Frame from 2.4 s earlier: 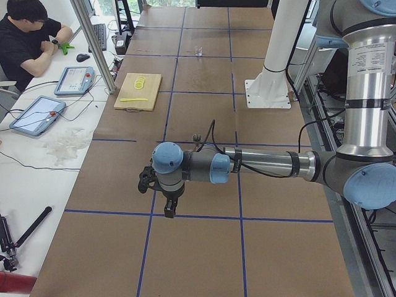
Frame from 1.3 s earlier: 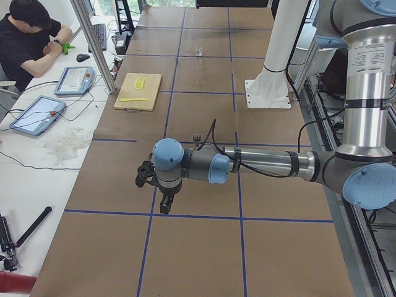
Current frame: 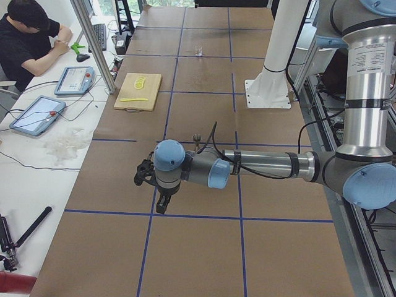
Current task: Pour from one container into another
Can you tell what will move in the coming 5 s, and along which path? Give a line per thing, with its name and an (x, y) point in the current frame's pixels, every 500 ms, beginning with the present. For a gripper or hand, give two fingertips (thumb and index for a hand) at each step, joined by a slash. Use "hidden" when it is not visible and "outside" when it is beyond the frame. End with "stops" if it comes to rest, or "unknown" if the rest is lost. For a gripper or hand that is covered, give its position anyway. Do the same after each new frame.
robot's left gripper: (162, 208)/(171, 187) (152, 198)/(164, 179) (144, 185)/(159, 168) (147, 168)/(164, 154) (168, 158)/(181, 144) (185, 151)/(197, 137) (186, 147)/(195, 133) (186, 148)/(193, 133) (188, 150)/(194, 135) (192, 147)/(198, 133) (194, 147)/(200, 133)

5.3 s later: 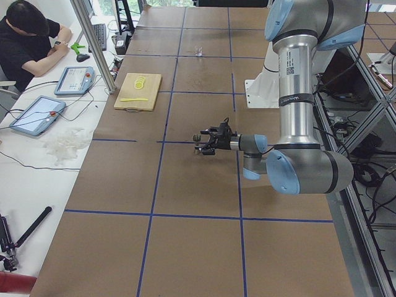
robot's left gripper: (195, 148)/(200, 134) (195, 148)/(200, 135) (195, 149)/(201, 136) (195, 149)/(201, 137) (196, 150)/(202, 139) (195, 151)/(201, 139) (192, 151)/(198, 140) (192, 149)/(196, 141) stops

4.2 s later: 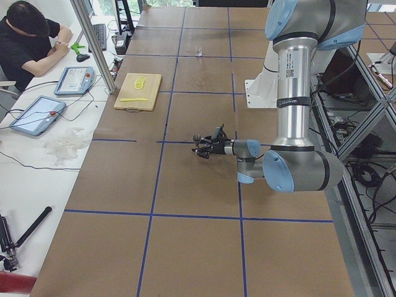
steel jigger: (197, 144) (196, 143) (196, 141) (197, 137) (198, 132) (197, 123) (191, 101) (187, 83) (185, 77) (184, 70) (184, 67)
robot's left gripper: (192, 149)/(196, 141) (192, 149)/(196, 141) (194, 146)/(195, 143) (196, 143)/(198, 140) (197, 136)/(199, 134) (194, 128)/(196, 127) (186, 104)/(189, 104) (184, 85)/(187, 84) (183, 75)/(186, 75) stops

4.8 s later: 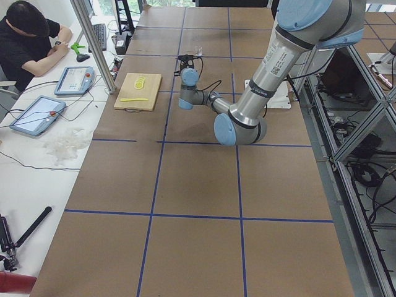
person's left-side hand: (59, 44)/(64, 42) (59, 44)/(64, 42) (59, 44)/(64, 42) (59, 44)/(63, 42) (58, 44)/(58, 41) (57, 44)/(54, 41) (59, 45)/(60, 42) stops
person's right-side hand with watch: (51, 50)/(48, 55) (51, 50)/(48, 55) (51, 49)/(48, 55) (50, 48)/(47, 54) (49, 44)/(47, 50) (49, 41)/(46, 48) (50, 45)/(47, 49) stops
robot's right gripper: (194, 5)/(195, 1) (195, 18)/(196, 13) (197, 26)/(198, 21) (197, 35)/(199, 30) (196, 38)/(199, 33) (196, 41)/(199, 35) (196, 45)/(199, 39) (197, 47)/(199, 41) (197, 49)/(200, 42) (197, 53)/(199, 46) (197, 53)/(199, 46)

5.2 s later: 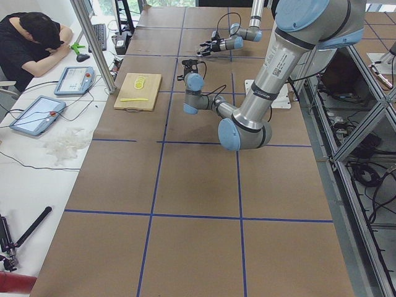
small clear glass cup: (199, 51) (199, 51) (199, 51) (198, 50) (198, 48) (194, 49) (191, 50) (187, 50) stops
robot's right gripper: (197, 54)/(199, 47) (196, 53)/(198, 48) (196, 53)/(197, 49) (196, 52)/(197, 48) (195, 50)/(196, 46) (193, 52)/(193, 47) (189, 54)/(188, 49) (183, 52)/(182, 46) (181, 52)/(180, 45) (181, 54)/(180, 47) (182, 55)/(181, 47)

